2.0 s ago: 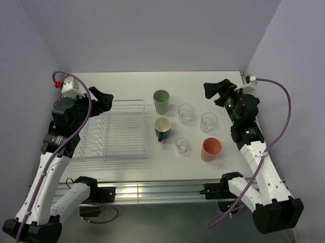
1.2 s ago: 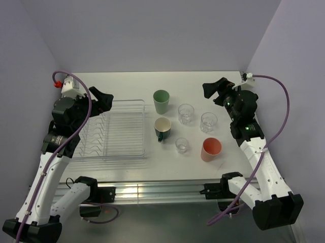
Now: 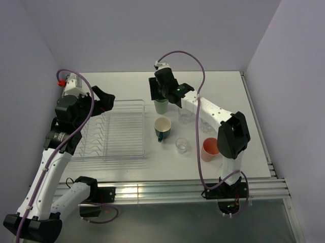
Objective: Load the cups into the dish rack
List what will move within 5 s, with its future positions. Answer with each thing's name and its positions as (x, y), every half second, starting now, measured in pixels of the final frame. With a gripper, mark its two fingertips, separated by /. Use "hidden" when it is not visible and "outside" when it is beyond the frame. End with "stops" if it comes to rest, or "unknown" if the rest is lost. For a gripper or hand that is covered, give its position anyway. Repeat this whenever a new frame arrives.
light green cup: (161, 102) (161, 102) (162, 102) (163, 98) (167, 81) (150, 88) (137, 90) (133, 88) (132, 88) (128, 88) (122, 88)
robot's left gripper: (96, 101)/(113, 95) (97, 101)/(114, 96) (98, 101)/(114, 96) (98, 101)/(115, 96) (103, 92)/(118, 86) (116, 89)/(123, 84) (117, 88)/(124, 85) (121, 92)/(127, 89) (122, 91)/(126, 90) (119, 92)/(125, 91) (114, 92)/(121, 90)
robot's right gripper: (152, 95)/(162, 93) (151, 100)/(160, 98) (152, 101)/(157, 100) (157, 101)/(157, 101) (163, 79)/(163, 79) (150, 83)/(150, 83) (140, 82)/(140, 82) (137, 80)/(137, 80) (137, 79)/(137, 79) (138, 78)/(139, 80) (146, 77)/(150, 80)

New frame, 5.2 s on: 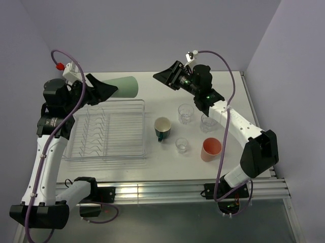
light green cup: (120, 88) (110, 97) (112, 107) (112, 112) stops
robot's left gripper: (106, 90)/(116, 87) (98, 100)/(110, 95) (102, 108)/(116, 104) (101, 109)/(115, 106) (103, 111)/(116, 109) (103, 112)/(116, 110) (102, 112)/(117, 110) (100, 110)/(116, 108) (94, 96)/(111, 91) (98, 92)/(115, 87) (99, 92)/(117, 87)
robot's right gripper: (154, 76)/(159, 79) (162, 80)/(170, 83) (165, 82)/(173, 84) (165, 84)/(173, 86) (165, 84)/(173, 86) (165, 84)/(172, 86) (165, 84)/(172, 86) (164, 85)/(172, 87) (161, 93)/(170, 94) (153, 116)/(162, 114) (153, 127)/(161, 125)

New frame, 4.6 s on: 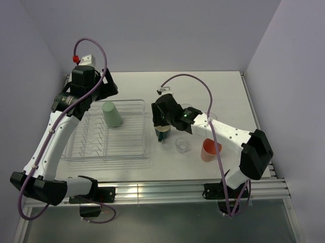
dark green mug: (162, 129) (162, 129) (163, 128) (164, 126) (169, 106) (157, 92) (148, 85) (144, 85) (142, 86) stops
robot's left gripper: (99, 92)/(116, 87) (99, 92)/(117, 87) (100, 95)/(117, 90) (103, 96)/(119, 91) (116, 91)/(129, 86) (130, 90)/(135, 85) (131, 88)/(135, 83) (137, 89)/(139, 86) (138, 89)/(140, 86) stops
robot's right gripper: (154, 120)/(163, 118) (153, 128)/(161, 126) (155, 131)/(159, 130) (158, 128)/(158, 128) (164, 103)/(165, 103) (157, 87)/(157, 87) (150, 81)/(150, 81) (148, 81)/(148, 81) (146, 83)/(147, 83) (144, 85)/(144, 85) (144, 85)/(144, 85)

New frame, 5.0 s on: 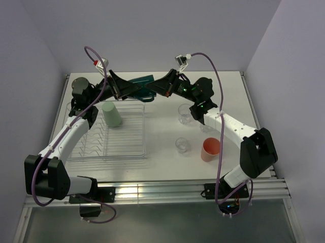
dark green mug: (141, 88) (137, 91) (127, 90) (126, 104) (128, 111) (129, 115) (129, 119) stops
robot's left gripper: (140, 90)/(141, 87) (135, 93)/(137, 88) (119, 91)/(130, 86) (117, 103)/(133, 103) (118, 108)/(134, 110) (120, 112)/(135, 114) (121, 116)/(136, 118) stops
robot's right gripper: (144, 85)/(144, 85) (148, 84)/(149, 84) (160, 86)/(165, 87) (164, 89)/(170, 89) (164, 91)/(170, 92) stops

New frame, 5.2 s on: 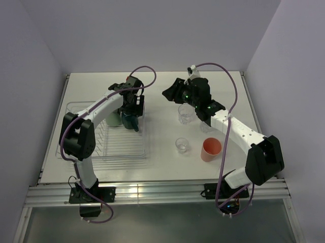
clear glass tumbler: (186, 114) (186, 114) (186, 114) (186, 114) (186, 114) (171, 101) (157, 88) (145, 90) (142, 90) (140, 92) (139, 94)
robot's left gripper: (120, 114)/(137, 116) (120, 111)/(137, 113) (120, 102)/(139, 103) (113, 92)/(134, 92) (113, 93)/(134, 92) (113, 95)/(131, 92) (126, 93)/(135, 90) (130, 92)/(137, 89) (132, 93)/(138, 90) (134, 93)/(140, 91) (135, 94)/(139, 92)
robot's right gripper: (163, 92)/(169, 93) (163, 93)/(169, 94) (170, 90)/(177, 91) (177, 105)/(184, 106) (178, 113)/(182, 113) (177, 106)/(177, 106) (153, 85)/(153, 85) (146, 86)/(146, 86) (144, 85)/(144, 86) (141, 87)/(141, 88) (140, 88)/(140, 88)

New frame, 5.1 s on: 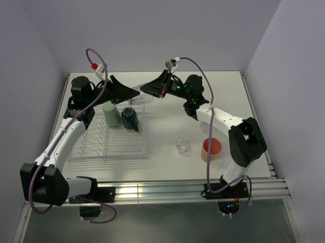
clear glass tumbler: (139, 94) (133, 93) (117, 107) (106, 120) (108, 126) (111, 130) stops
robot's left gripper: (134, 95)/(139, 93) (126, 93)/(133, 91) (101, 107)/(115, 103) (98, 122)/(112, 119) (102, 127)/(116, 125) (103, 129)/(117, 128) (105, 130)/(119, 128) (104, 129)/(117, 128) (102, 129)/(118, 127) (99, 127)/(118, 124) (95, 112)/(115, 107)
robot's right gripper: (140, 87)/(140, 89) (149, 82)/(151, 84) (163, 88)/(169, 90) (165, 91)/(171, 92) (164, 92)/(171, 93) (164, 94)/(170, 96) (164, 94)/(170, 96) (163, 95)/(170, 96) (163, 95)/(169, 96) (163, 95)/(169, 96) (167, 96)/(173, 98)

